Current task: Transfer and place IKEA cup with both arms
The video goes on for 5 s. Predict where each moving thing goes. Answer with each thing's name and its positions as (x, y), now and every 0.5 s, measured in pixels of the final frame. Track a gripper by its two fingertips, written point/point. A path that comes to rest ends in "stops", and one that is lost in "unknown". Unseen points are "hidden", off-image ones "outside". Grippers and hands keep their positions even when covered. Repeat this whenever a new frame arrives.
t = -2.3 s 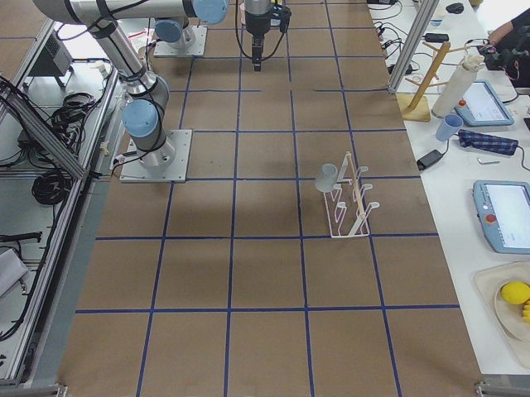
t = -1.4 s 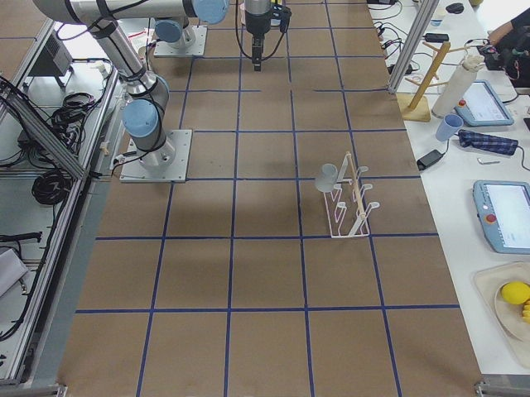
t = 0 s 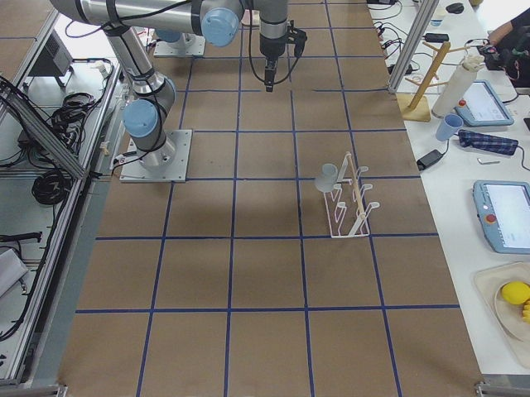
pale grey IKEA cup: (326, 178) (326, 178) (326, 178) (326, 178) (326, 178) (326, 178) (326, 178) (326, 177) (327, 177) (325, 171) (320, 156)
robot's right gripper: (273, 73)/(269, 91) (289, 100)/(289, 119) (302, 125)/(306, 145) (310, 144)/(316, 165) (316, 155)/(323, 175) (321, 162)/(328, 181) (323, 163)/(330, 183) (323, 165)/(330, 184) (324, 169)/(329, 183) (326, 167)/(331, 181) (324, 157)/(329, 171)

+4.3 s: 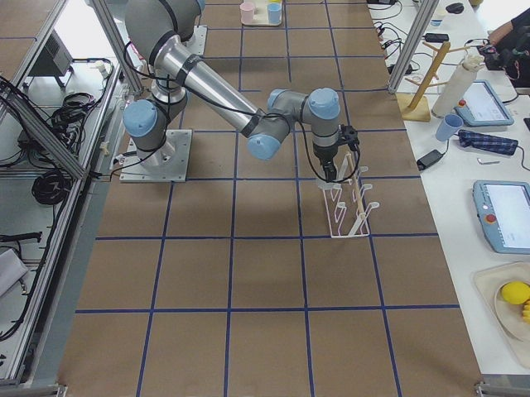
pale grey IKEA cup: (327, 176) (322, 161) (317, 146) (308, 120) (292, 77) (279, 39) hidden hidden hidden hidden hidden
robot's left gripper: outside outside outside outside outside outside (275, 0)/outside (275, 7)/outside (273, 7)/outside (270, 7)/outside (268, 7)/outside
robot's right gripper: (324, 168)/(329, 182) (326, 162)/(332, 176) (318, 143)/(323, 157) (306, 108)/(311, 121) (293, 67)/(294, 80) (276, 25)/(275, 41) outside/(267, 10) outside/(267, 1) stops

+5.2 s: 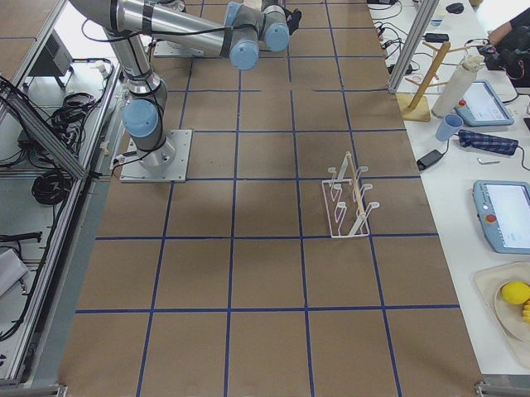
robot's left gripper: (268, 6)/outside (268, 3)/outside outside outside outside outside outside outside outside outside outside
robot's right gripper: outside/(266, 2) outside/(267, 2) outside/(267, 2) outside/(266, 5) outside/(268, 7) (295, 4)/(281, 25) (280, 23)/(267, 46) (261, 48)/(249, 67) (255, 61)/(244, 78) (256, 58)/(249, 74) (257, 59)/(250, 75)

